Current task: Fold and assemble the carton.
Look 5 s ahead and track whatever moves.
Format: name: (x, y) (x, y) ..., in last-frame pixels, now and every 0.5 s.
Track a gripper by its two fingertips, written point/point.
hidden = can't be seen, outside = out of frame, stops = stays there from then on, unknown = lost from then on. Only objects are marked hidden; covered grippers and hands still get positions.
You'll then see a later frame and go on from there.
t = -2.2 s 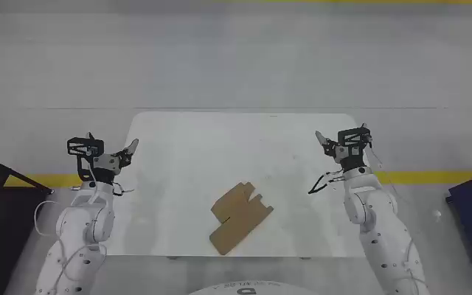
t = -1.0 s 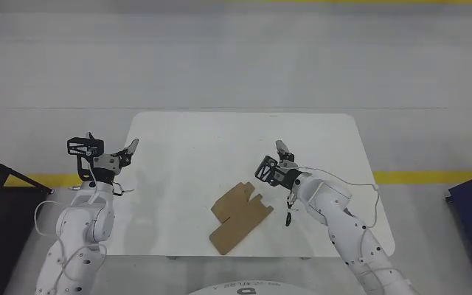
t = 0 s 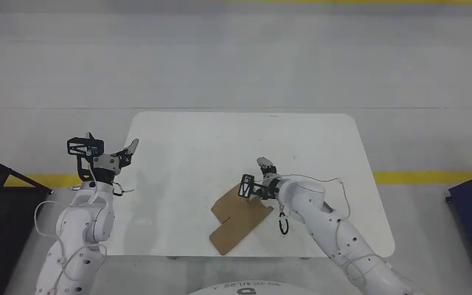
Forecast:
brown cardboard carton: (239, 217) (235, 221) (231, 225) (230, 226) (230, 226) (229, 226) (224, 227) (212, 229) (206, 230) stops
robot's left gripper: (90, 135)/(141, 141) (90, 135)/(141, 141) (90, 135)/(141, 141) (90, 135)/(141, 141) (90, 135)/(141, 141) (90, 135)/(141, 141) (90, 135)/(141, 141) (90, 135)/(141, 141) (90, 135)/(141, 141) (89, 135)/(139, 143) (100, 136)/(149, 148)
robot's right gripper: (252, 196)/(261, 159) (247, 200)/(255, 163) (227, 200)/(237, 161) (253, 207)/(256, 167) (261, 221)/(255, 181) (250, 223)/(244, 182) (248, 224)/(238, 185) (236, 226)/(227, 187) (221, 225)/(217, 183) (233, 203)/(241, 156) (242, 201)/(252, 155)

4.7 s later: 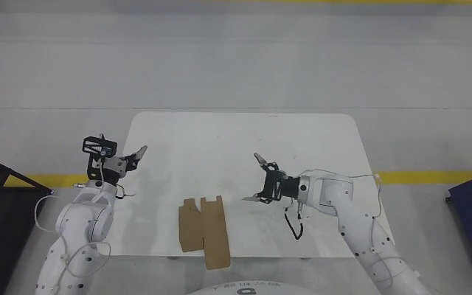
brown cardboard carton: (206, 230) (206, 230) (206, 230) (206, 230) (206, 230) (205, 226) (201, 217) (198, 207) (195, 190) (192, 172) (203, 180)
robot's left gripper: (101, 136)/(149, 148) (147, 144)/(187, 172) (181, 175)/(202, 217) (207, 218)/(202, 256) (210, 242)/(193, 273) (216, 245)/(203, 267) (217, 252)/(213, 259) (209, 217)/(209, 217) (186, 175)/(186, 175) (189, 167)/(190, 168) (199, 171)/(199, 172)
robot's right gripper: (242, 201)/(252, 155) (242, 201)/(252, 155) (242, 201)/(252, 155) (279, 180)/(299, 137) (280, 180)/(299, 138) (280, 180)/(299, 138) (280, 180)/(299, 138) (280, 180)/(299, 138) (269, 183)/(283, 140) (263, 183)/(274, 138) (245, 198)/(245, 150)

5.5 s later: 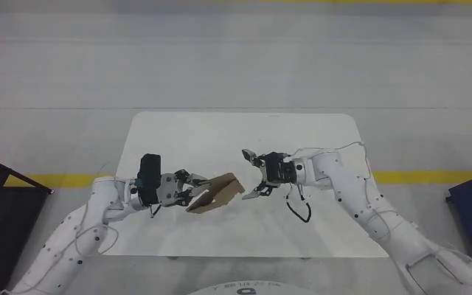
brown cardboard carton: (217, 193) (216, 197) (221, 193) (236, 150) (248, 126) (254, 110) (250, 106) (245, 105) (239, 111) (235, 122) (235, 130)
robot's left gripper: (213, 184)/(213, 184) (213, 190)/(213, 190) (214, 193)/(214, 194) (159, 153)/(167, 204) (156, 153)/(166, 208) (156, 153)/(166, 208) (156, 153)/(166, 208) (162, 141)/(178, 192) (171, 140)/(196, 190) (162, 143)/(188, 194) (161, 145)/(186, 196)
robot's right gripper: (243, 201)/(240, 153) (231, 203)/(226, 177) (234, 210)/(233, 209) (247, 150)/(247, 150) (262, 132)/(262, 132) (256, 118)/(256, 118) (256, 118)/(256, 118) (246, 125)/(246, 125) (244, 125)/(244, 125) (245, 127)/(245, 127) (259, 126)/(258, 126)

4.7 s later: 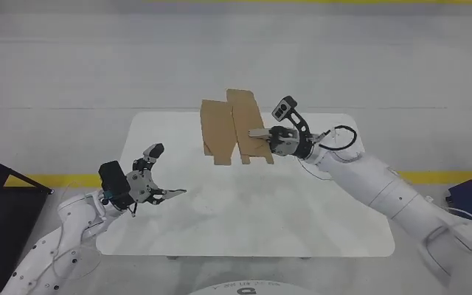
brown cardboard carton: (234, 128) (237, 132) (240, 132) (244, 127) (233, 135) (226, 150) (221, 163) (217, 172) (215, 180) (215, 184) (211, 177)
robot's left gripper: (160, 144)/(186, 194) (161, 145)/(186, 196) (161, 145)/(186, 196) (161, 145)/(186, 196) (161, 145)/(186, 196) (161, 145)/(186, 196) (161, 145)/(186, 196) (174, 157)/(183, 205) (184, 161)/(190, 205) (197, 176)/(199, 192) (194, 180)/(194, 181)
robot's right gripper: (247, 132)/(247, 132) (258, 128)/(257, 128) (252, 131)/(252, 131) (263, 122)/(263, 123) (243, 140)/(243, 140) (238, 143)/(238, 143) (235, 164)/(235, 164) (227, 184)/(227, 183) (224, 192)/(224, 192) (226, 194)/(226, 193) (226, 191)/(226, 189)

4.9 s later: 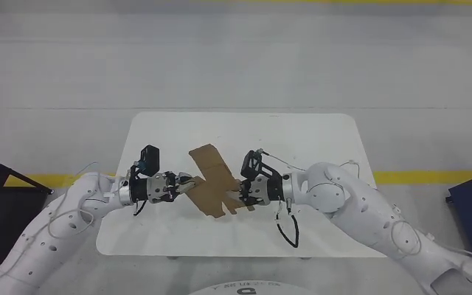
brown cardboard carton: (214, 184) (199, 147) (209, 151) (215, 149) (218, 149) (215, 160) (206, 162) (193, 155) (183, 151) (185, 154) (187, 157)
robot's left gripper: (197, 183)/(197, 183) (181, 154)/(181, 155) (191, 159)/(191, 159) (200, 157)/(200, 158) (204, 157)/(204, 157) (204, 151)/(204, 152) (201, 146)/(201, 146) (172, 135)/(172, 135) (170, 136)/(170, 137) (178, 142)/(178, 142) (177, 141)/(177, 142)
robot's right gripper: (226, 193)/(226, 192) (233, 171)/(252, 149) (231, 175)/(246, 143) (221, 163)/(237, 133) (230, 151)/(244, 125) (214, 173)/(230, 140) (203, 191)/(218, 153) (251, 156)/(252, 133) (235, 155)/(237, 143) (245, 148)/(232, 157) (241, 132)/(228, 151)

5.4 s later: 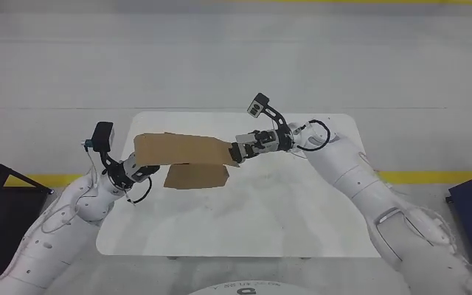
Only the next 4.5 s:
brown cardboard carton: (189, 160) (187, 162) (186, 163) (185, 165) (186, 168) (190, 166) (202, 153) (210, 139) (209, 133) (200, 142)
robot's left gripper: (174, 143)/(174, 144) (177, 146)/(177, 147) (175, 148)/(175, 148) (169, 149)/(169, 149) (171, 151)/(171, 152) (173, 153)/(173, 154) (159, 143)/(160, 181) (168, 160)/(180, 206) (176, 169)/(198, 207) (176, 158)/(198, 198)
robot's right gripper: (239, 137)/(227, 154) (238, 137)/(228, 149) (236, 140)/(227, 151) (225, 145)/(219, 158) (219, 150)/(217, 152) (218, 148)/(218, 149) (230, 134)/(230, 134) (232, 133)/(232, 133) (239, 106)/(238, 106) (223, 120)/(222, 121)

